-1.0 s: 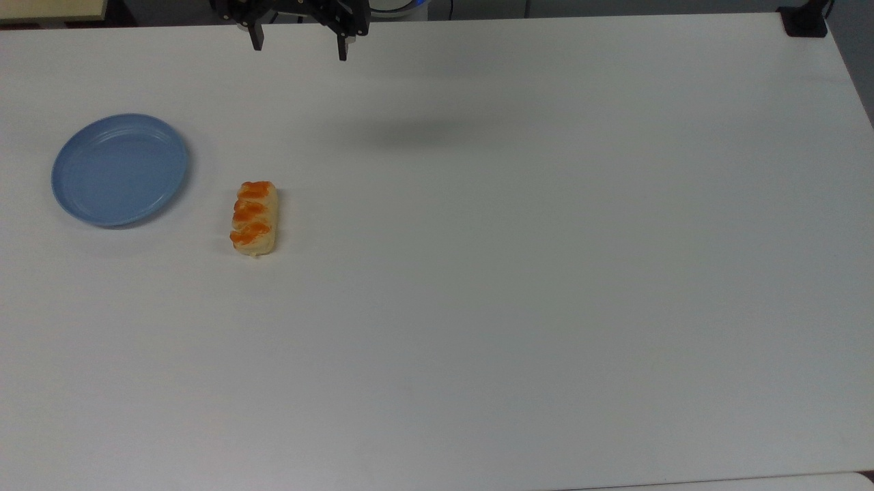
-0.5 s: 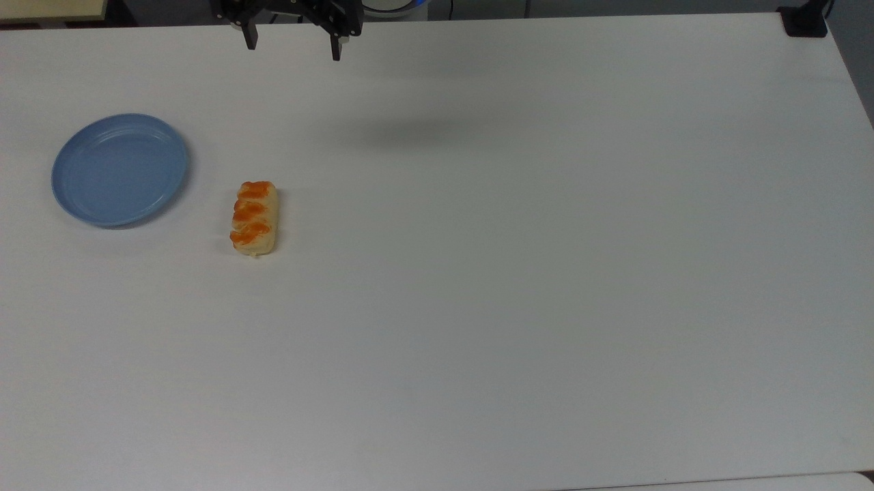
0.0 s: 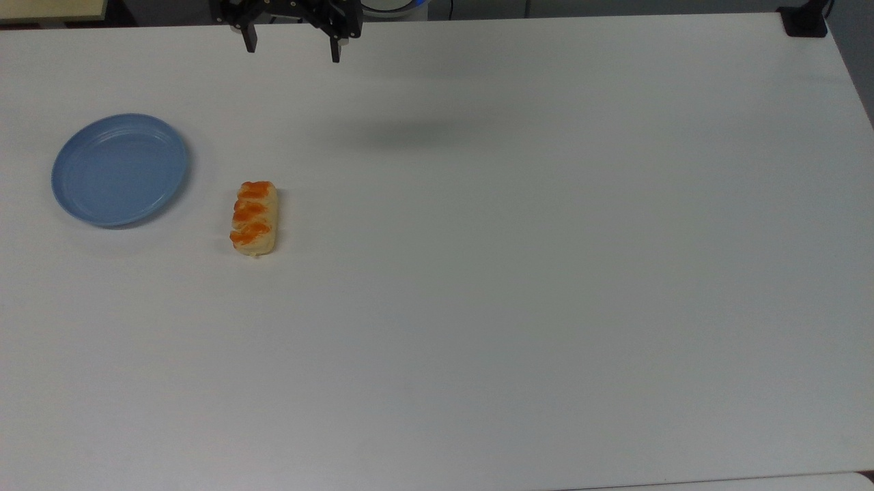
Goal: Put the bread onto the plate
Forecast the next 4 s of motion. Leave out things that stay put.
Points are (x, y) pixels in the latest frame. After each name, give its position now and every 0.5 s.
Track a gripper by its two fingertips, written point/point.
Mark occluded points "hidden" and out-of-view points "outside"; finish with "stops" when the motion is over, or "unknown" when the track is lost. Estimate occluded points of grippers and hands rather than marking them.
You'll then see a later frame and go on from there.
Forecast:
golden bread loaf: (254, 218) (254, 218) (254, 218) (254, 218) (245, 214) (153, 163) (127, 172) (116, 177) (116, 177)
gripper: (255, 49)/(330, 57) (208, 110)/(280, 110) (217, 189)/(279, 191) (231, 221)/(286, 227) (245, 223)/(264, 225) (159, 172)/(180, 174) (114, 187)/(143, 192) (98, 172)/(158, 180) (220, 152)/(288, 161)

